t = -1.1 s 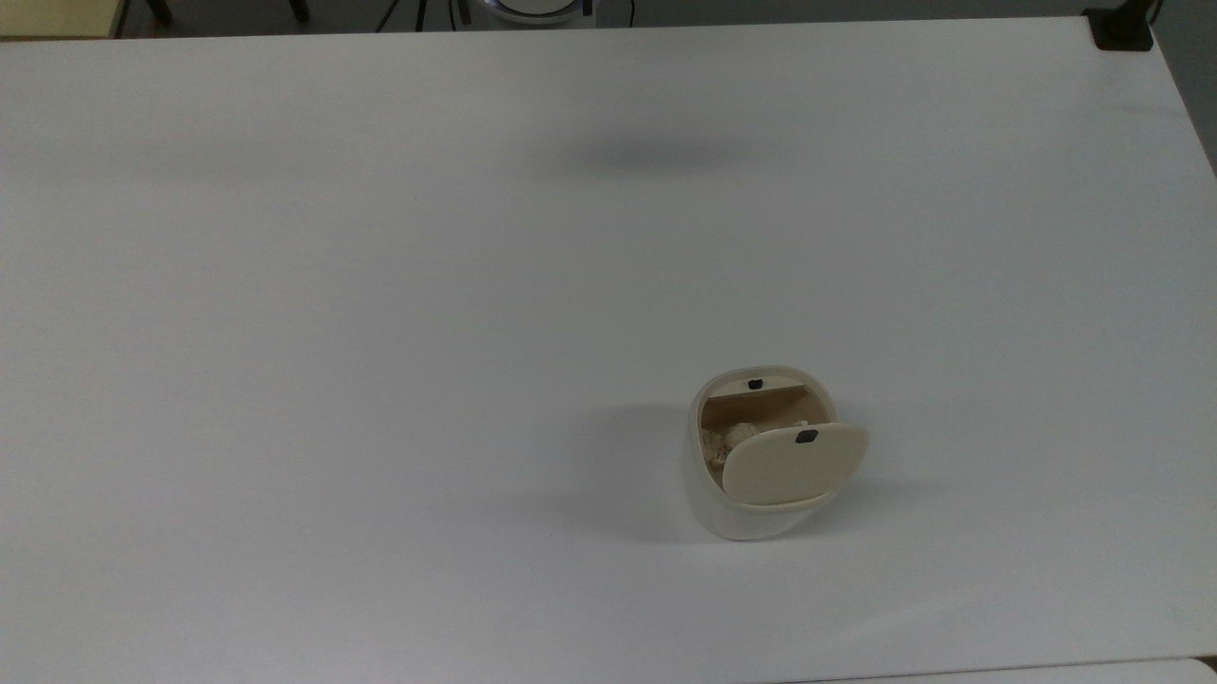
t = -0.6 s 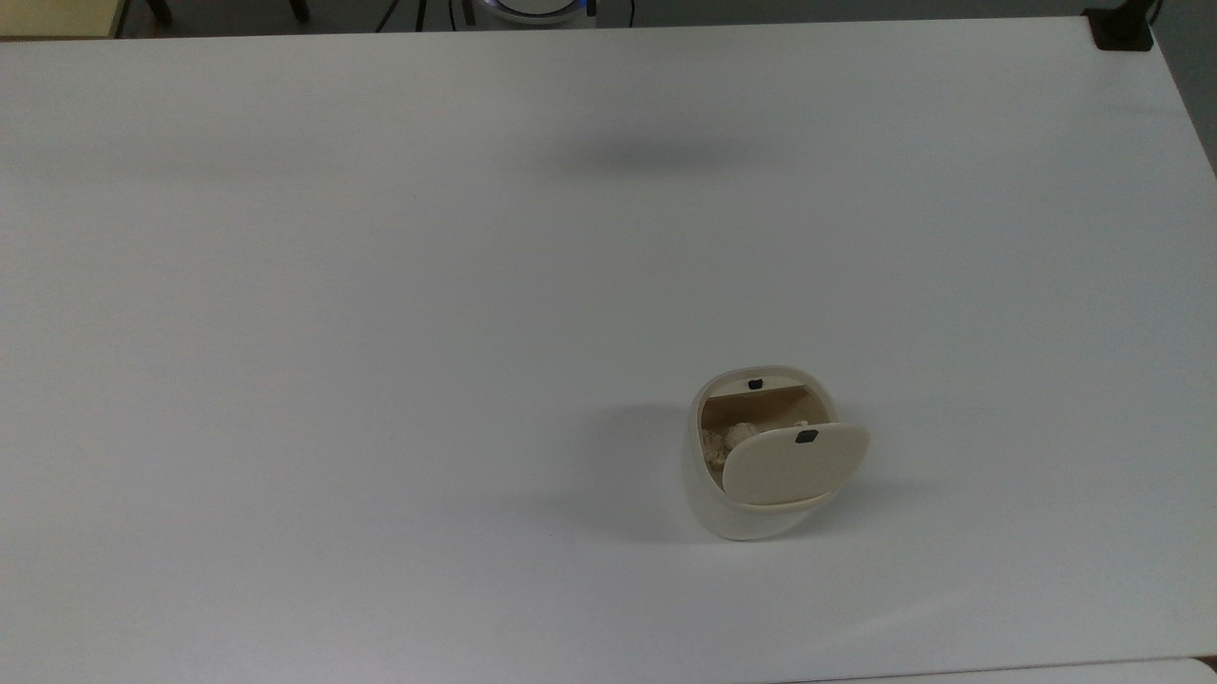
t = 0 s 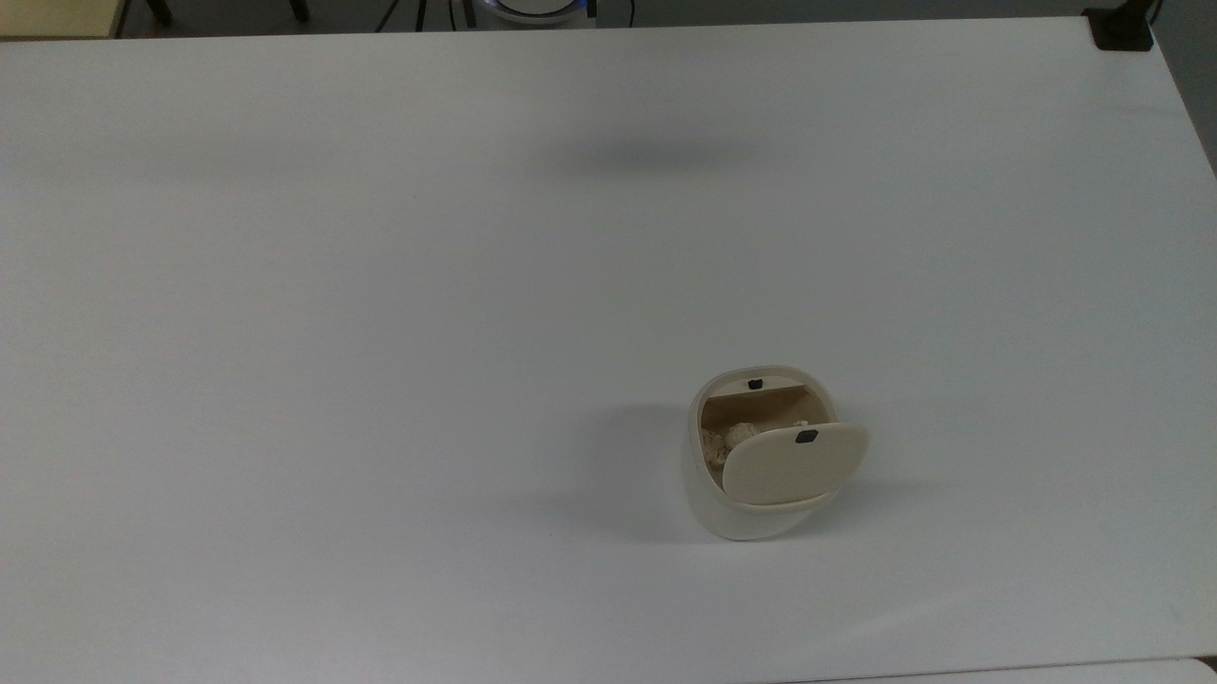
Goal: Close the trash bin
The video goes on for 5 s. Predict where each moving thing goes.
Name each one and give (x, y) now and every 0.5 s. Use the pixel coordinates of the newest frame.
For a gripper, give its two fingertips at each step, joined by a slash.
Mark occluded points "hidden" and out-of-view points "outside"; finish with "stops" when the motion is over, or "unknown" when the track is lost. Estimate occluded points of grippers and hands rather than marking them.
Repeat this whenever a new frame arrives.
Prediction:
cream trash bin lid: (793, 464) (793, 464) (793, 464) (793, 464) (793, 464) (793, 464) (793, 464) (791, 456) (786, 447) (780, 440) (773, 438)
gripper: (476, 20)/(585, 13) (507, 71)/(589, 60) (654, 200)/(655, 200) (790, 308)/(791, 309) (817, 401)/(818, 401) (811, 444)/(812, 445) (808, 455)/(809, 455) (831, 445)/(831, 445) (805, 429)/(806, 430) (777, 422)/(778, 422) (779, 413)/(779, 414)

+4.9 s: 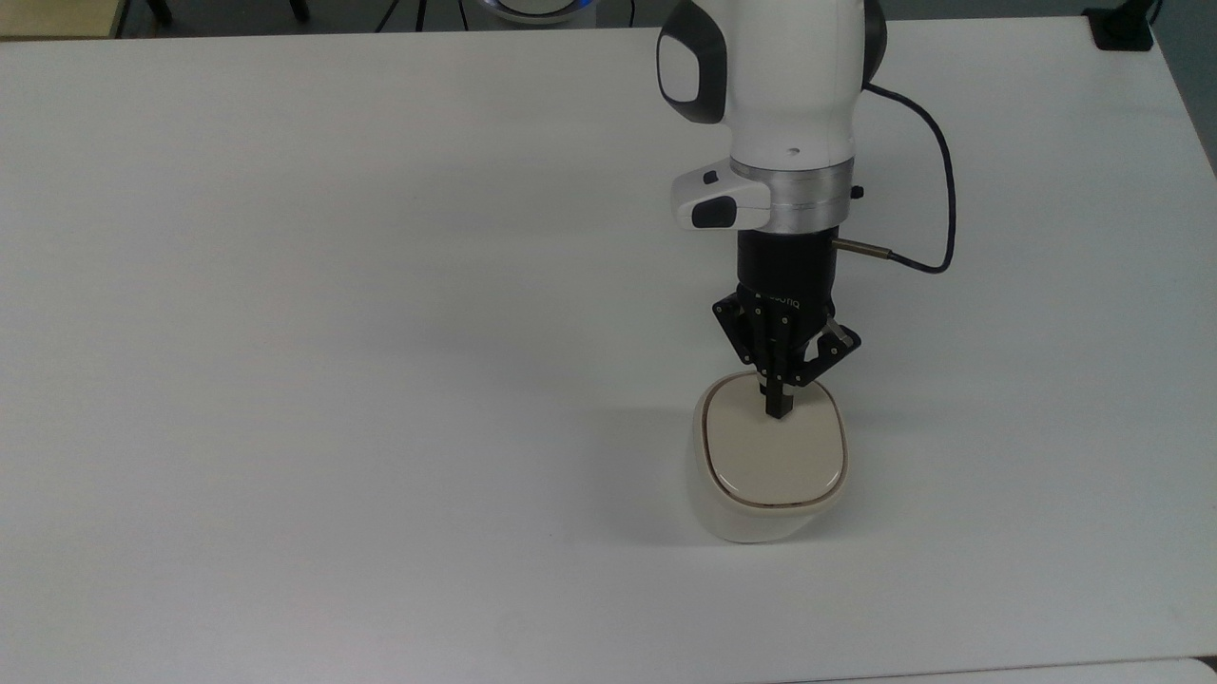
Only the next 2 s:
gripper: (778, 415)/(778, 415) (778, 411)/(779, 411) (768, 388)/(769, 389) (698, 195)/(698, 196) (580, 9)/(605, 14)

